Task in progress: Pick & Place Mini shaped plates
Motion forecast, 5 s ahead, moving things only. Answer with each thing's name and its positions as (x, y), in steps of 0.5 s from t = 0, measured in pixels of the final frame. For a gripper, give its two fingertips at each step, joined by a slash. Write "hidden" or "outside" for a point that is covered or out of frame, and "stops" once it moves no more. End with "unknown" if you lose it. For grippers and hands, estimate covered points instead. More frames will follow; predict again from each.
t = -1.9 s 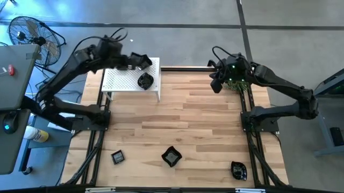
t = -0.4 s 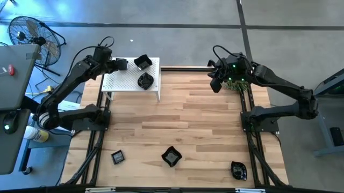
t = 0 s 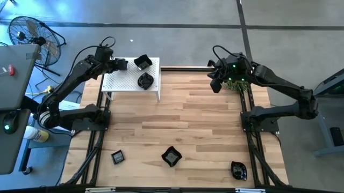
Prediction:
robot's left gripper: (116, 65)/(116, 65) (117, 64)/(117, 64) (117, 65)/(117, 65) (122, 65)/(122, 65) (123, 65)/(122, 62) (122, 57)/(124, 55) (132, 52)/(132, 52) (128, 51)/(128, 51) (130, 52)/(130, 52) (130, 54)/(130, 54) (127, 58)/(127, 58)
robot's right gripper: (207, 75)/(207, 75) (207, 76)/(207, 75) (206, 76)/(206, 76) (204, 78)/(204, 78) (204, 78)/(204, 78) (204, 78)/(204, 78) (203, 75)/(203, 75) (202, 75)/(202, 75) stops

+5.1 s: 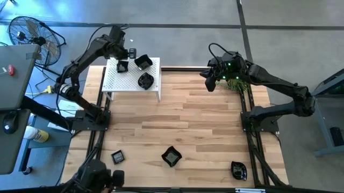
robot's left gripper: (127, 57)/(127, 57) (125, 54)/(127, 56) (125, 59)/(127, 62) (124, 60)/(125, 63) (125, 60)/(126, 63) (126, 63)/(126, 63) (128, 59)/(128, 59) (126, 60)/(126, 60) (126, 64)/(126, 64) (122, 59)/(122, 59) (124, 57)/(124, 57)

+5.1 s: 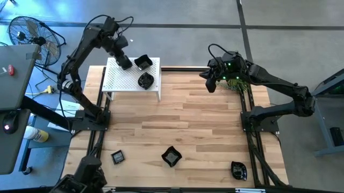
small artificial plant: (236, 83) (236, 83) (236, 83) (236, 82) (234, 82) (233, 81) (230, 80) (228, 81) stops
robot's left gripper: (124, 58)/(124, 58) (124, 58)/(125, 59) (125, 58)/(126, 59) (136, 58)/(136, 58) (133, 62)/(133, 62) (133, 62)/(133, 62) (132, 65)/(132, 65) (135, 64)/(135, 64) (136, 66)/(136, 66) (136, 67)/(136, 67) (133, 67)/(133, 67)
robot's right gripper: (199, 75)/(199, 75) (199, 75)/(199, 75) (201, 76)/(202, 76) (228, 76)/(228, 76) (233, 78)/(233, 78) (232, 76)/(232, 76) (232, 72)/(232, 72) (228, 70)/(229, 69) (232, 75)/(236, 73) stops

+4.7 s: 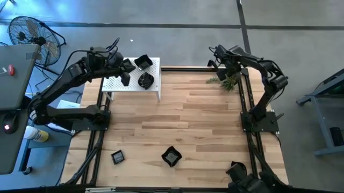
black leaf-shaped dish: (239, 170) (239, 170) (239, 170) (239, 170) (239, 170) (239, 170) (239, 170) (235, 174) (227, 171) (202, 141) (177, 116)
robot's left gripper: (136, 67)/(136, 67) (131, 66)/(131, 66) (127, 68)/(127, 68) (131, 74)/(131, 74) (139, 86)/(139, 86) (142, 92)/(142, 92) stops
robot's right gripper: (233, 75)/(235, 74) (233, 74)/(233, 74) (231, 71)/(231, 71) (219, 72)/(219, 72) (219, 112)/(220, 112) (233, 154)/(233, 150) (238, 164)/(237, 160) (234, 167)/(234, 167) (226, 166)/(226, 166) (202, 125)/(202, 125) (182, 109)/(182, 109)

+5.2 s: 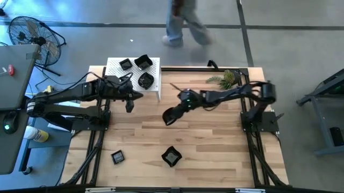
black leaf-shaped dish: (170, 116) (161, 117) (160, 117) (160, 117) (162, 120) (168, 111) (150, 79) (144, 77) (144, 78) stops
robot's left gripper: (143, 95)/(143, 95) (143, 102)/(143, 102) (150, 113)/(151, 113) (151, 116)/(155, 118) (155, 119)/(156, 120) (162, 114)/(162, 114) (148, 87)/(148, 87) (142, 85)/(142, 85) (143, 85)/(143, 84) (140, 84)/(141, 81) (141, 87)/(143, 86)
robot's right gripper: (174, 111)/(174, 110) (163, 112)/(164, 111) (177, 105)/(177, 105) (190, 99)/(190, 99) stops

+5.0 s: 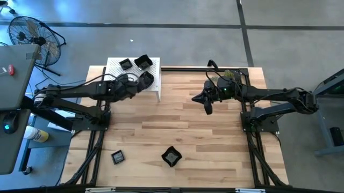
small black square dish: (118, 157) (118, 157) (118, 157) hidden hidden hidden hidden hidden (144, 100) (137, 88) (132, 77)
robot's left gripper: (141, 87)/(143, 86) (141, 102)/(142, 103) (127, 141)/(127, 141) (121, 156)/(121, 156) (121, 159)/(123, 163) (120, 159)/(122, 163) (121, 162)/(121, 162) (132, 156)/(132, 156) (142, 104)/(142, 104) (134, 73)/(134, 73) (124, 67)/(124, 67)

